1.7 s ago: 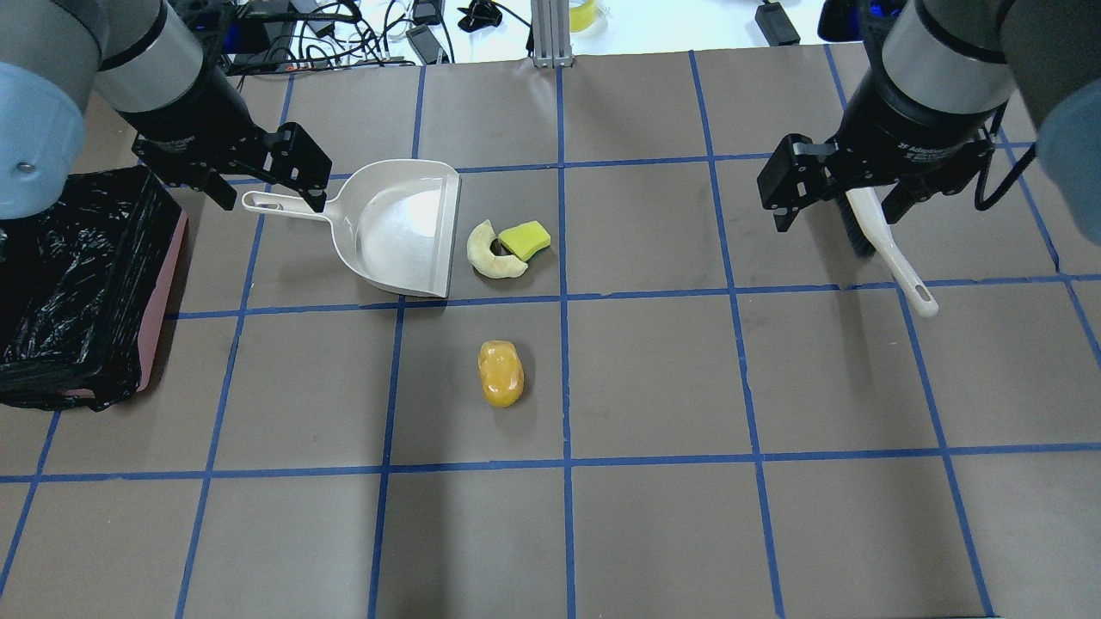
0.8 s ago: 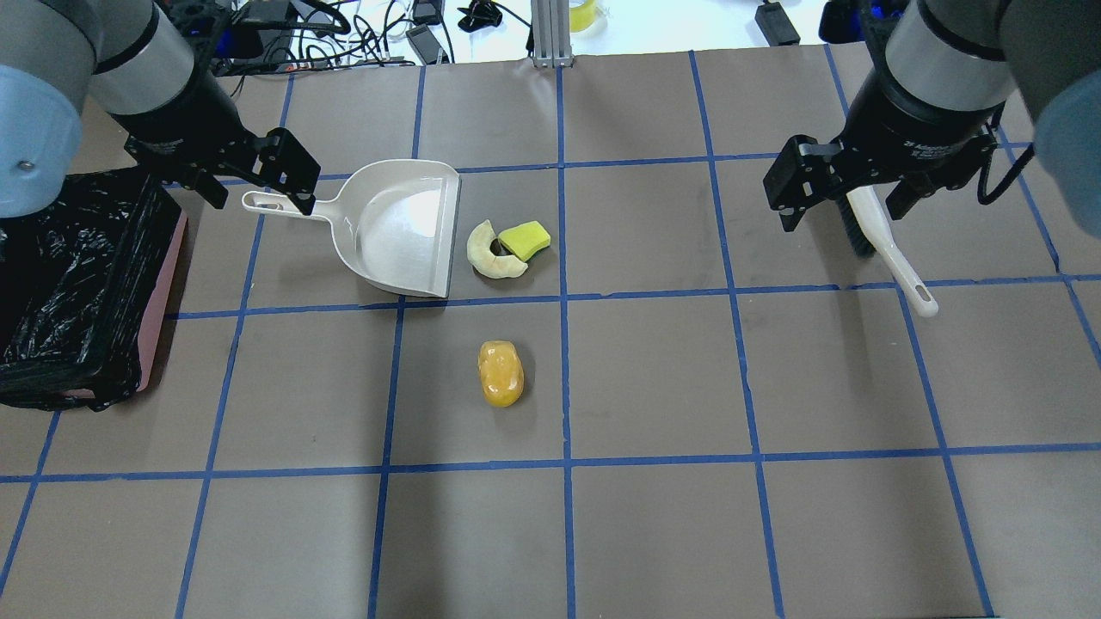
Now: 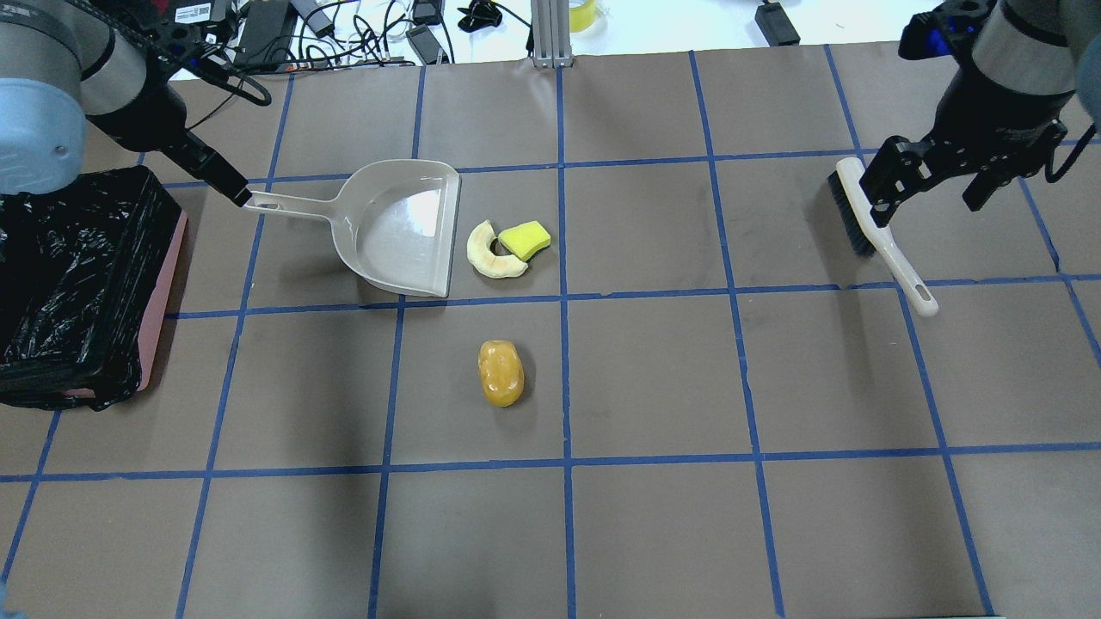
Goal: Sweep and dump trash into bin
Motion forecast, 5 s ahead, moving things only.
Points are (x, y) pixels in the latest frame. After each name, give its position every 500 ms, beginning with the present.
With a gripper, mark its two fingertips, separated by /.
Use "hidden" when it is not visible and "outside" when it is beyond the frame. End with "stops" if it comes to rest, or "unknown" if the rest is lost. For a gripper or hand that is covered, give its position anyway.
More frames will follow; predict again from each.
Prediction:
white hand brush with black bristles: (877, 229) (877, 229) (877, 229) (877, 229) (877, 229) (877, 229) (877, 229) (867, 225) (824, 220) (712, 247) (593, 241)
robot's left gripper: (200, 165)/(246, 202) (236, 146)/(249, 197) (264, 162)/(269, 209) (277, 186)/(280, 231) (283, 198)/(285, 234) (292, 210)/(293, 227) (294, 211)/(294, 228) (291, 222)/(290, 240) stops
robot's right gripper: (885, 222)/(969, 207) (891, 251)/(961, 232) (894, 300)/(956, 281) (891, 310)/(944, 294) (891, 290)/(943, 277) (884, 288)/(930, 277) (890, 287)/(921, 280) (901, 280)/(919, 276) (840, 279)/(861, 275) (710, 308)/(730, 306) (594, 307)/(613, 307)

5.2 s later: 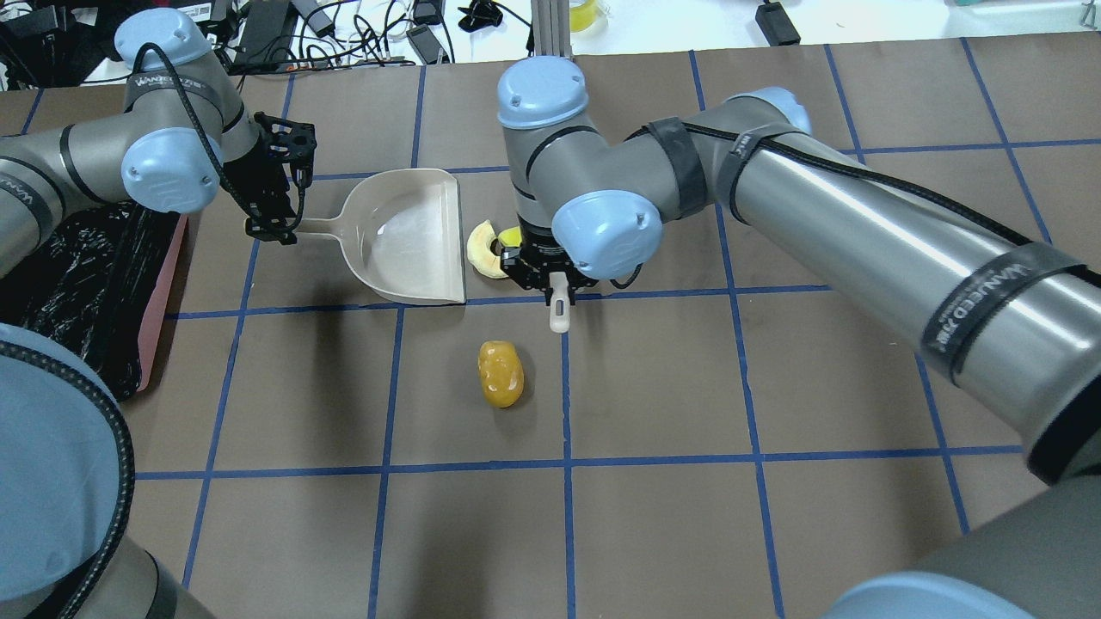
white dustpan: (391, 236) (391, 236) (389, 236) (379, 249) (366, 300) (363, 342) (365, 354) (364, 352) (360, 343) (353, 318) (345, 301)
white hand brush with black bristles: (552, 236) (477, 238) (420, 237) (426, 225) (513, 321) (541, 420) (477, 434) (410, 406) (407, 382) (448, 341) (502, 294)
pale curved banana-like piece: (492, 254) (427, 259) (384, 261) (370, 284) (359, 327) (353, 370) (354, 383) hidden hidden (345, 350) (338, 332)
yellow sponge piece: (521, 239) (444, 237) (392, 236) (379, 251) (370, 290) (364, 330) (365, 342) hidden hidden hidden (331, 274)
orange-yellow toy potato: (501, 373) (501, 373) (501, 373) (501, 373) (501, 373) hidden hidden (398, 320) (389, 303) (397, 285) hidden
robot's left gripper: (293, 227)/(291, 244) (292, 226)/(291, 243) (292, 225)/(290, 243) (280, 234)/(276, 252) (251, 275)/(245, 295) (253, 328)/(248, 349) (251, 333)/(246, 355) (253, 333)/(248, 354) (249, 324)/(245, 345) (244, 304)/(241, 326) (226, 296)/(225, 317)
robot's right gripper: (554, 301)/(573, 301) (474, 312)/(492, 312) (400, 297)/(419, 299) (439, 283)/(459, 283) (522, 375)/(545, 377) (557, 509)/(579, 514) (450, 503)/(471, 505) (377, 476)/(398, 477) (394, 451)/(415, 450) (444, 413)/(466, 411) (521, 353)/(542, 350)

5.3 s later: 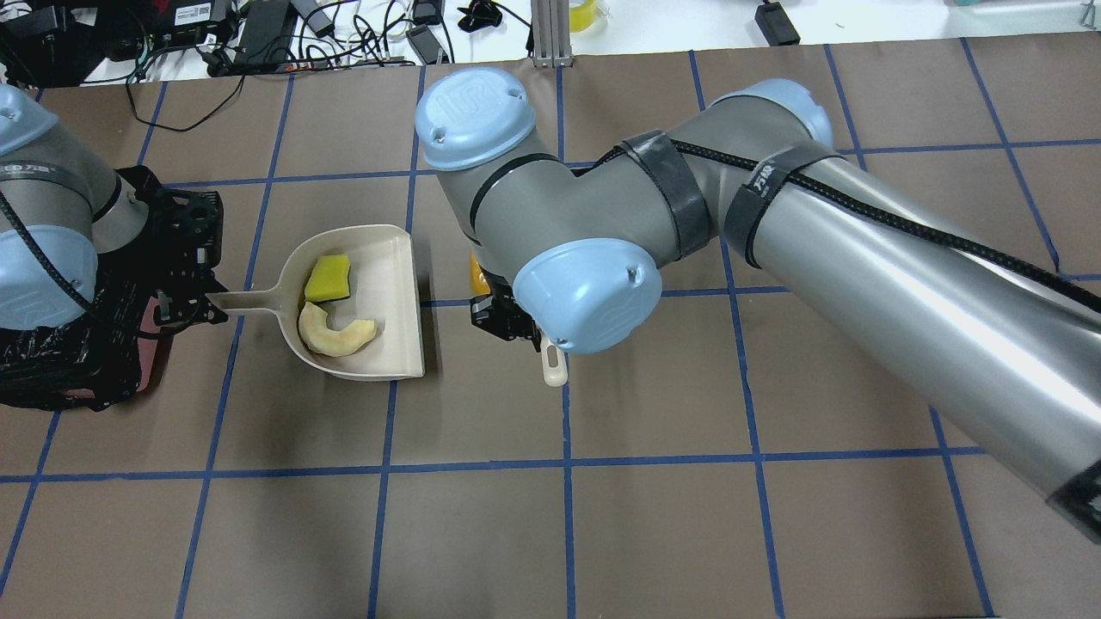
white dustpan: (342, 303) (343, 299) (358, 296) (361, 296) (361, 296) (360, 294) (355, 286) (349, 273) (336, 254) (262, 232) (151, 210)
white hand brush with black bristles: (530, 280) (551, 264) (552, 251) (510, 283) (453, 310) (414, 311) (411, 303) (446, 271) (510, 240) (640, 224) (808, 216)
pale curved banana-like piece: (335, 334) (335, 328) (351, 323) (354, 323) (354, 323) (352, 320) (349, 313) (346, 304) (333, 287) (262, 268) (159, 249)
yellow sponge piece: (329, 277) (328, 275) (344, 272) (347, 273) (347, 273) (346, 272) (340, 265) (334, 251) (318, 234) (241, 219) (129, 207)
orange-yellow toy potato: (489, 270) (485, 268) (483, 268) (480, 270) hidden hidden hidden (365, 239) (349, 223) (271, 202) (158, 181)
robot's left gripper: (225, 301)/(223, 321) (228, 291)/(226, 311) (248, 288)/(247, 307) (251, 289)/(250, 308) (251, 289)/(250, 308) (252, 289)/(250, 308) (249, 281)/(248, 300) (244, 274)/(244, 293) (221, 263)/(222, 282) (149, 236)/(153, 255) (30, 244)/(36, 261)
robot's right gripper: (542, 345)/(564, 341) (578, 325)/(597, 319) (575, 313)/(593, 306) (524, 349)/(542, 347) (442, 379)/(461, 380) (381, 383)/(400, 385) (398, 371)/(417, 370) (444, 341)/(463, 339) (527, 297)/(547, 296) (674, 285)/(695, 285) (825, 272)/(847, 271)

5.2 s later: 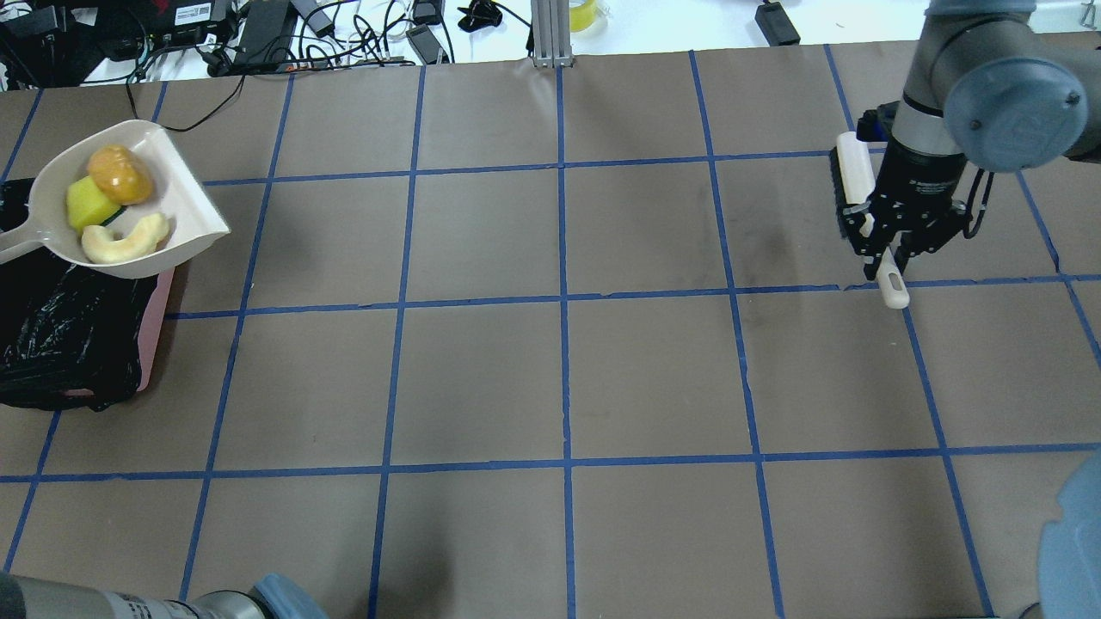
white dustpan: (114, 203) (54, 239) (5, 299) hidden hidden hidden (0, 258) (54, 229) (147, 179) (241, 130) (341, 152)
white hand brush with black bristles: (864, 213) (884, 220) (895, 223) stops
pale curved banana-like piece: (124, 242) (57, 273) hidden (83, 323) stops
yellow sponge piece: (91, 203) hidden hidden hidden hidden (0, 251) (34, 270) (58, 281) (63, 280) stops
orange-yellow toy potato: (120, 174) (53, 212) hidden (100, 268) stops
robot's left gripper: outside outside outside outside outside outside outside outside outside (82, 106)/(84, 130) (254, 142)/(253, 162)
robot's right gripper: (870, 276)/(891, 276) (911, 285)/(931, 284) (907, 282)/(927, 281) (896, 252)/(956, 247) (900, 188)/(979, 177) (884, 177)/(978, 159) (868, 184)/(966, 164) stops

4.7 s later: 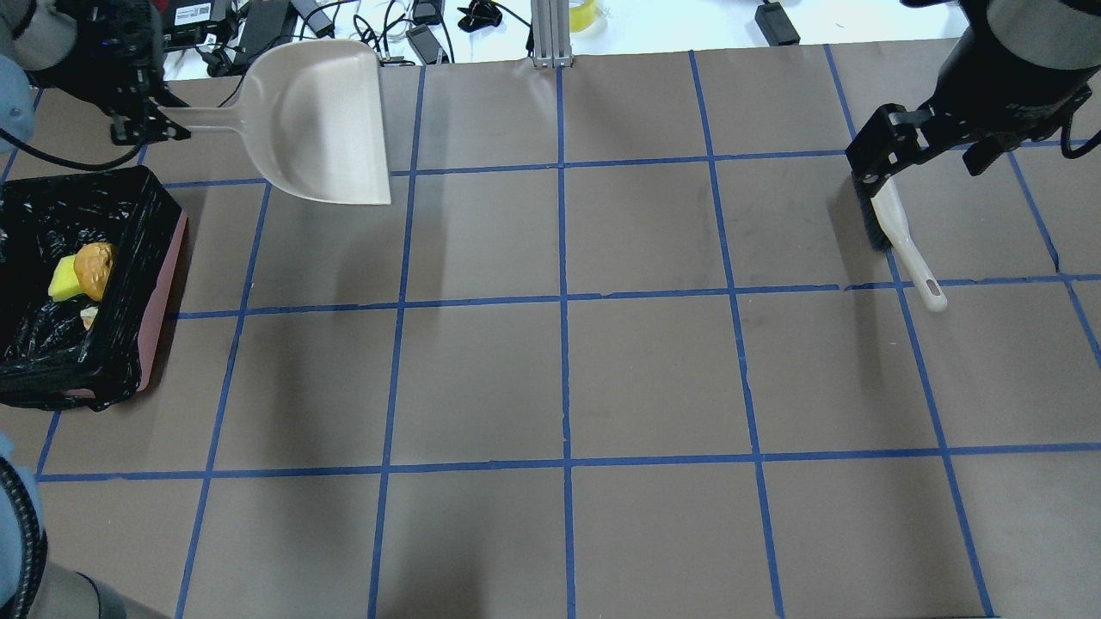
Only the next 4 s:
white dustpan: (310, 122) (371, 182) (384, 212) (391, 224) stops
robot's left gripper: (185, 116)/(186, 139) (275, 166)/(272, 185) (289, 193)/(284, 211) (299, 203)/(295, 221) (283, 172)/(279, 205) (243, 149)/(261, 195) (253, 147)/(314, 180) (209, 172)/(293, 189) (193, 200)/(281, 214)

